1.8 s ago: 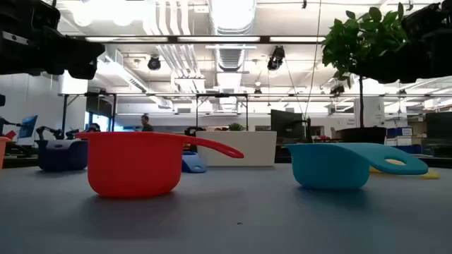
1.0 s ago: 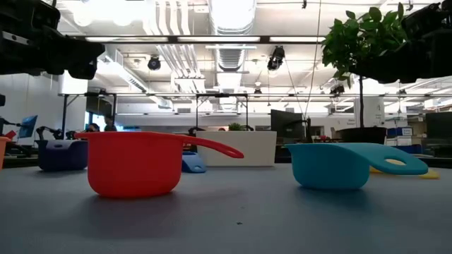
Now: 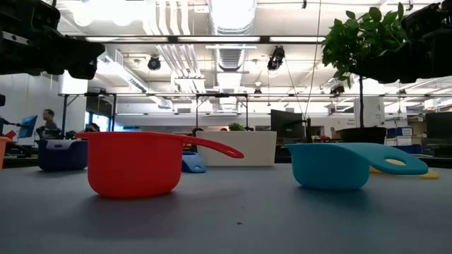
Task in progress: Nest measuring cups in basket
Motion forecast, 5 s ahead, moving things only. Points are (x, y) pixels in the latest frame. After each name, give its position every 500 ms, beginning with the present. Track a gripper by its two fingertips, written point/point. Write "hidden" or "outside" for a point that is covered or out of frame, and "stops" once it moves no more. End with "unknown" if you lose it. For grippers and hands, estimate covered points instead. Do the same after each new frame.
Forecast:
robot's left gripper: (102, 48)/(102, 48) (102, 48)/(102, 48) (102, 48)/(102, 48) (95, 4)/(95, 4) outside outside outside outside outside outside outside
robot's right gripper: (355, 79)/(348, 80) (355, 79)/(348, 80) (351, 45)/(345, 57) (354, 12)/(347, 30) outside/(349, 8) outside/(348, 9) outside/(348, 11) outside/(324, 13) (279, 1)/(279, 2) (229, 5)/(229, 5) (169, 8)/(169, 8)

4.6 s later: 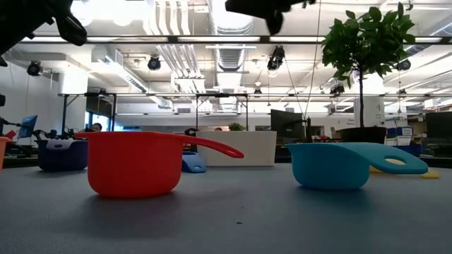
robot's right gripper: (218, 2)/(218, 2) (158, 8)/(158, 8) (112, 14)/(112, 14) (54, 28)/(54, 28) (23, 64)/(23, 64) (19, 86)/(21, 87) outside/(40, 103) outside/(34, 142) outside/(18, 135) outside/(17, 136) outside/(20, 134)

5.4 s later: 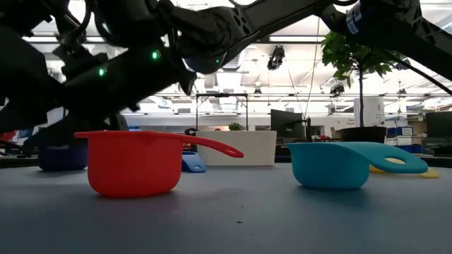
robot's right gripper: outside/(21, 124) outside/(30, 100) outside/(27, 107) outside/(24, 119) outside outside/(9, 132) (77, 94)/(80, 93) (172, 29)/(172, 29) (212, 19)/(212, 19) (214, 18)/(214, 18) (214, 16)/(214, 16)

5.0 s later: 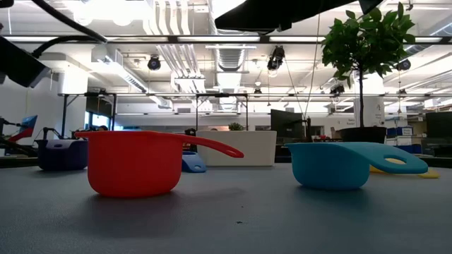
robot's left gripper: outside (4, 115)/(4, 115) outside outside outside outside outside outside outside outside outside
robot's right gripper: (214, 16)/(214, 16) (214, 16)/(214, 16) (205, 22)/(205, 22) (108, 37)/(108, 37) (15, 60)/(15, 60) outside outside outside/(9, 103) outside/(9, 120) outside/(10, 122) outside/(13, 128)

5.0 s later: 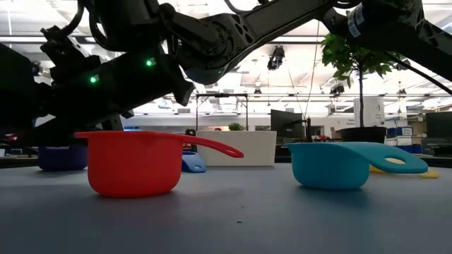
robot's right gripper: outside/(13, 128) outside/(13, 130) outside/(2, 125) outside/(12, 99) outside outside/(4, 115) outside/(8, 134) outside outside outside outside

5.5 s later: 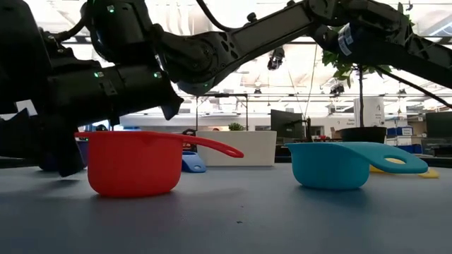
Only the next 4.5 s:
orange measuring cup: hidden hidden hidden hidden hidden (0, 152) (0, 154) hidden hidden (55, 104)
robot's right gripper: outside outside outside outside outside outside outside outside outside (46, 82)/(46, 82)

